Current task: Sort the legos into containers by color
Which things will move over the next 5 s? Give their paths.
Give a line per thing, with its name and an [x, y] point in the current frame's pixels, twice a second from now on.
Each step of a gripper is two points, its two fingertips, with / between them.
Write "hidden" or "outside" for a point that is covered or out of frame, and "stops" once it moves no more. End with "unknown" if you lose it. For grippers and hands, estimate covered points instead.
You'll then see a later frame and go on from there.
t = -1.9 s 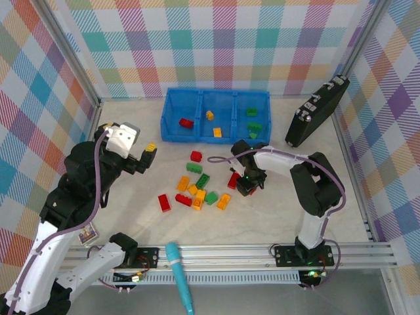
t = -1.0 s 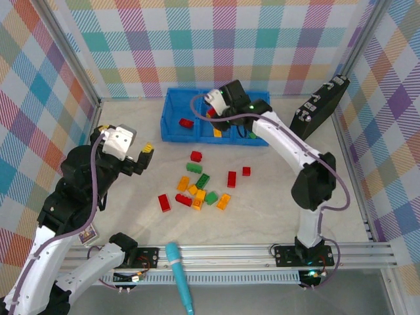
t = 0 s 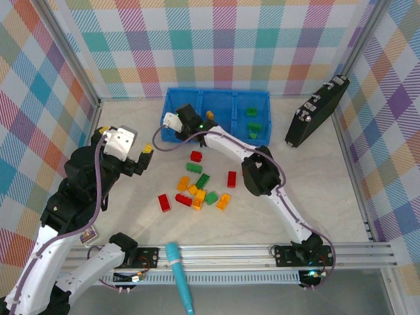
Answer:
long red lego brick: [232, 179] [232, 179] [232, 179] [232, 179] [232, 179] [232, 179] [231, 178] [223, 159] [190, 109] [176, 120] [176, 131]
robot's left gripper: [117, 129]/[148, 144] [117, 129]/[148, 144] [116, 130]/[147, 144] [113, 131]/[145, 145] [110, 132]/[142, 146] [110, 132]/[142, 146] [110, 132]/[142, 146] [110, 132]/[142, 146] [109, 131]/[142, 145] [106, 129]/[139, 141] [116, 125]/[148, 135]
robot's right gripper: [179, 130]/[182, 123] [179, 128]/[182, 118] [192, 121]/[199, 111] [222, 156]/[235, 152] [230, 175]/[242, 176] [226, 176]/[238, 178] [229, 180]/[237, 181] [222, 161]/[228, 160] [188, 110]/[194, 106] [176, 116]/[181, 110] [174, 125]/[181, 112]

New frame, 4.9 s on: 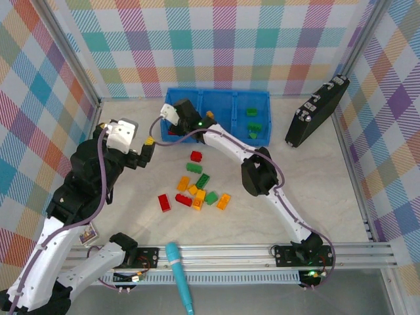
long red lego brick: [164, 203] [164, 203] [164, 203] [164, 203] [165, 193] [169, 168] [172, 149] [176, 133] [180, 117] [181, 111] [181, 111]
robot's left gripper: [117, 125]/[148, 137] [124, 137]/[153, 137] [144, 183]/[165, 176] [153, 198]/[169, 189] [157, 202]/[166, 198] [163, 184]/[169, 181] [171, 123]/[176, 120] [177, 107]/[182, 104] [172, 99]/[181, 95] [156, 102]/[171, 98] [150, 172]/[165, 167]
robot's right gripper: [174, 125]/[180, 113] [179, 105]/[191, 87] [223, 135]/[243, 119] [239, 157]/[260, 148] [246, 156]/[267, 151] [249, 157]/[271, 152] [251, 162]/[274, 159] [252, 167]/[274, 165] [252, 165]/[274, 163] [250, 160]/[273, 157] [248, 157]/[270, 152]

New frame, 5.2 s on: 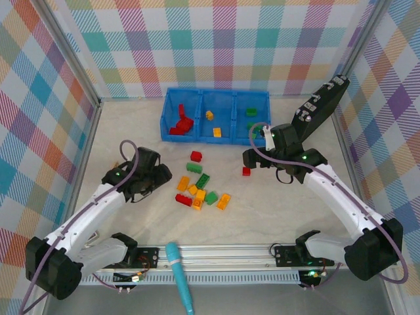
long red lego brick: [184, 199] [184, 199] [183, 201] [180, 206] hidden hidden hidden hidden [190, 112] hidden [190, 112]
robot's left gripper: [152, 184]/[166, 175] [172, 202]/[185, 192] [177, 208]/[187, 198] [180, 207]/[183, 204] [180, 157]/[184, 154] [175, 109]/[180, 108] [176, 99]/[180, 97] [181, 112]/[188, 109] [172, 91]/[181, 88] [194, 128]/[206, 128] [229, 172]/[241, 172]
robot's right gripper: [247, 157]/[270, 153] [247, 157]/[270, 153] [247, 159]/[269, 154] [247, 160]/[270, 155] [251, 162]/[274, 158] [252, 162]/[276, 157] [252, 164]/[275, 161] [250, 165]/[272, 162] [245, 161]/[268, 158] [252, 144]/[276, 138] [255, 141]/[279, 134]

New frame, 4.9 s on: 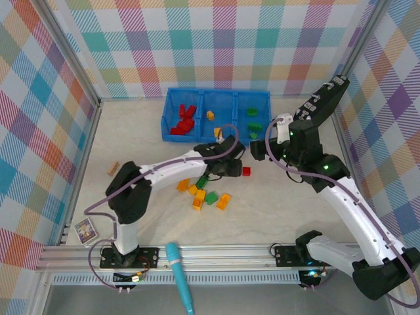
small square red lego: [246, 171] hidden [246, 171] hidden hidden hidden hidden hidden hidden hidden [177, 119]
robot's left gripper: [225, 168]/[237, 169] [238, 173]/[251, 173] [244, 167]/[258, 168] [240, 167]/[253, 170] [244, 168]/[249, 169] [223, 162]/[229, 163] [178, 111]/[185, 110] [175, 107]/[181, 106] [173, 110]/[185, 108] [173, 116]/[188, 116] [182, 147]/[196, 149]
robot's right gripper: [254, 142]/[279, 136] [261, 139]/[286, 131] [265, 147]/[290, 138] [265, 151]/[291, 141] [265, 149]/[290, 139] [268, 148]/[294, 138] [266, 146]/[292, 137] [261, 146]/[287, 136] [258, 146]/[283, 137] [254, 144]/[278, 135] [253, 141]/[278, 132]

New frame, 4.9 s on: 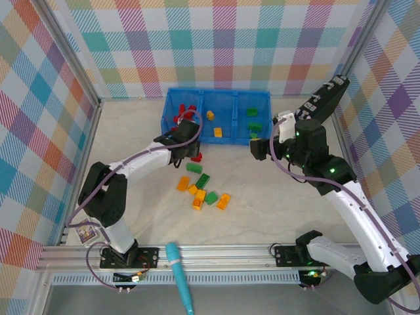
short red lego brick: [196, 156] hidden hidden hidden hidden hidden hidden [182, 120] stops
robot's left gripper: [180, 144]/[193, 147] [186, 151]/[200, 154] [192, 151]/[205, 154] [197, 154]/[203, 155] [190, 139]/[197, 140] [175, 106]/[182, 106] [178, 114]/[185, 114] [177, 112]/[189, 111] [155, 90]/[172, 89] [126, 106]/[147, 104] [128, 137]/[149, 137]
robot's right gripper: [253, 140]/[278, 132] [255, 142]/[279, 135] [253, 143]/[277, 136] [253, 143]/[277, 136] [253, 144]/[277, 137] [247, 154]/[269, 150] [225, 187]/[244, 178] [210, 196]/[227, 183] [206, 202]/[221, 188] [208, 200]/[215, 193] [206, 169]/[212, 162]

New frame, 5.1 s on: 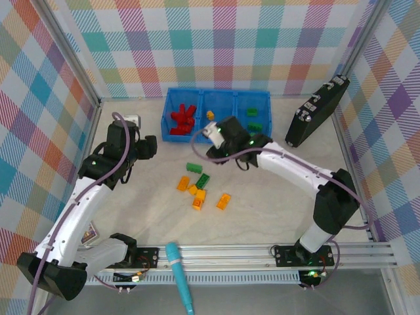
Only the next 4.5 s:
long green lego brick: [194, 168] [194, 168] [194, 168] [194, 168] [194, 168] [194, 168] [193, 170] [204, 157] [230, 123] [244, 121]
robot's left gripper: [129, 140]/[149, 140] [137, 146]/[158, 147] [146, 151]/[166, 153] [159, 162]/[177, 163] [161, 177]/[179, 177] [157, 173]/[176, 174] [154, 174]/[173, 175] [153, 174]/[172, 175] [163, 175]/[181, 176] [172, 181]/[189, 183]
robot's right gripper: [211, 153]/[218, 147] [241, 119]/[249, 115] [242, 120]/[252, 116] [239, 120]/[254, 115] [200, 156]/[209, 141] [191, 177]/[198, 163] [192, 176]/[195, 170] [199, 167]/[201, 163] [222, 124]/[226, 121] [246, 114]/[251, 112]

